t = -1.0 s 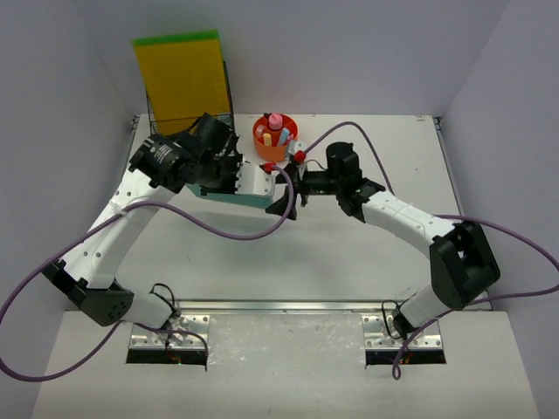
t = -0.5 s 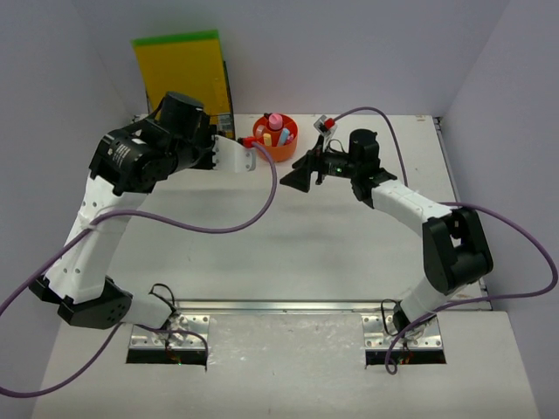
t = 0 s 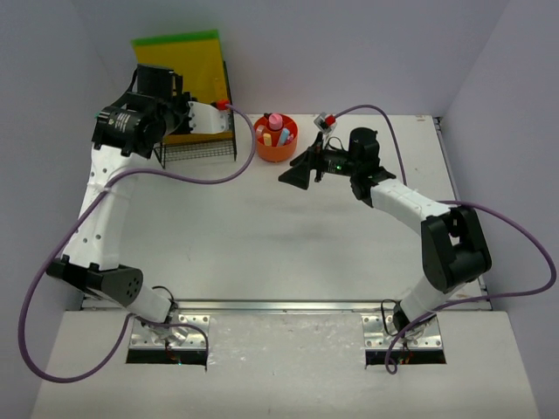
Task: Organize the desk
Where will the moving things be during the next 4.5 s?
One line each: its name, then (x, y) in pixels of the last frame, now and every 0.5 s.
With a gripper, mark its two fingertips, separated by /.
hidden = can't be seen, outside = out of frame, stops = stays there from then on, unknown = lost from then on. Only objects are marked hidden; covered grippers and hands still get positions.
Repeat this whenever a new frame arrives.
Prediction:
teal book: (144, 118) hidden hidden (190, 112) (192, 116) (192, 116) (190, 114) (189, 112) (187, 109) (186, 107)
robot's left gripper: (166, 108)/(166, 111) (186, 110)/(186, 112) (193, 109)/(193, 111) (197, 111)/(197, 113) (200, 116)/(201, 118) (200, 119)/(200, 121) (195, 116)/(196, 119) (179, 73)/(192, 103) (176, 52)/(191, 78) (160, 36)/(191, 62)

